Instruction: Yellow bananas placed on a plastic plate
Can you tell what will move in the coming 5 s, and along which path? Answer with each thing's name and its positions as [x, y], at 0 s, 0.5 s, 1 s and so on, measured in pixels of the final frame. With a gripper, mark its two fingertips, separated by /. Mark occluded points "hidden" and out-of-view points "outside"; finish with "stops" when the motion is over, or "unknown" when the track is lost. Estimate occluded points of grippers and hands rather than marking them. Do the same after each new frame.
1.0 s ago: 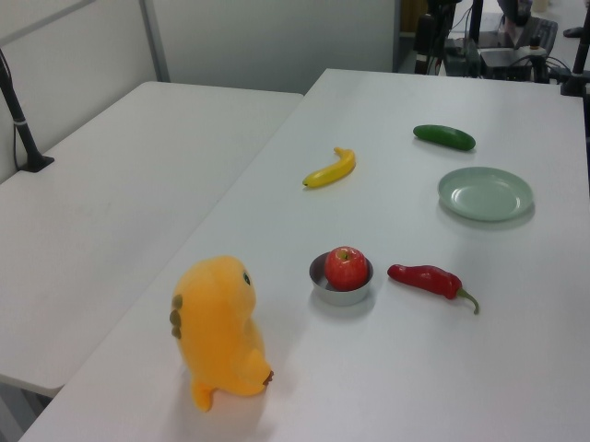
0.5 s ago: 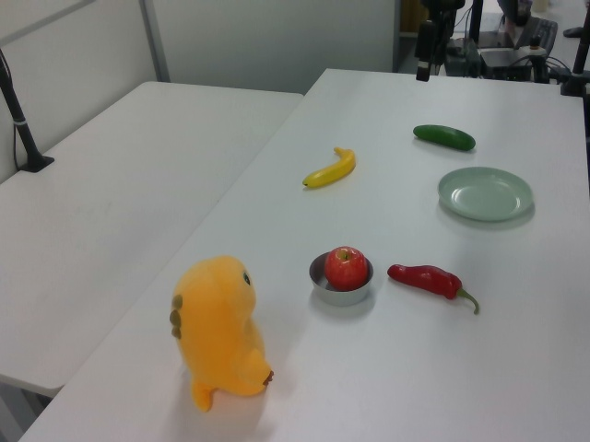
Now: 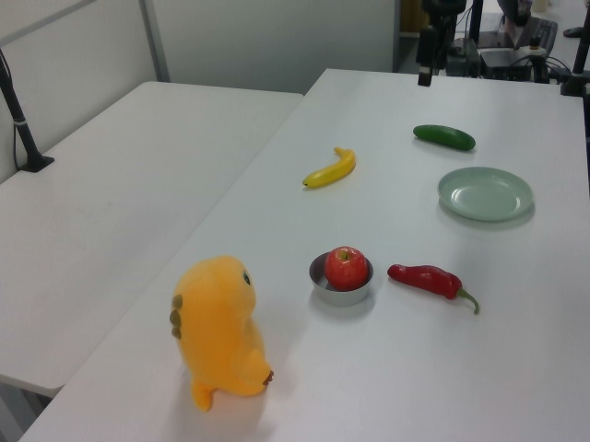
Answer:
gripper: [437, 69]/[424, 85] [445, 95]/[434, 113] [444, 112]/[436, 132] [443, 132]/[436, 152] [398, 141]/[375, 156] [373, 128]/[336, 127] [365, 138]/[329, 127] [369, 156]/[336, 144] [363, 161]/[335, 151] [357, 170]/[339, 165] [352, 165]/[341, 162]

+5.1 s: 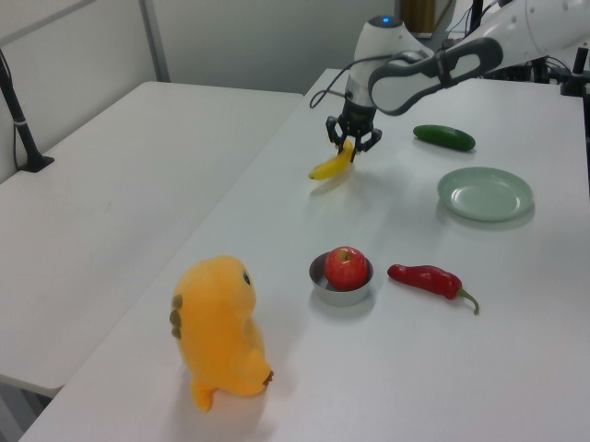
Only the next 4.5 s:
yellow banana: [335, 163] [355, 121] [398, 128] [452, 155] [479, 169] [487, 176] [490, 184] stops
gripper: [351, 160]/[340, 157] [365, 119]/[353, 118] [397, 118]/[389, 122] [442, 156]/[439, 163] [473, 173]/[471, 181] [480, 167]/[476, 175] [483, 151]/[472, 171] [475, 88]/[459, 105] [461, 66]/[444, 81] [440, 60]/[423, 73]

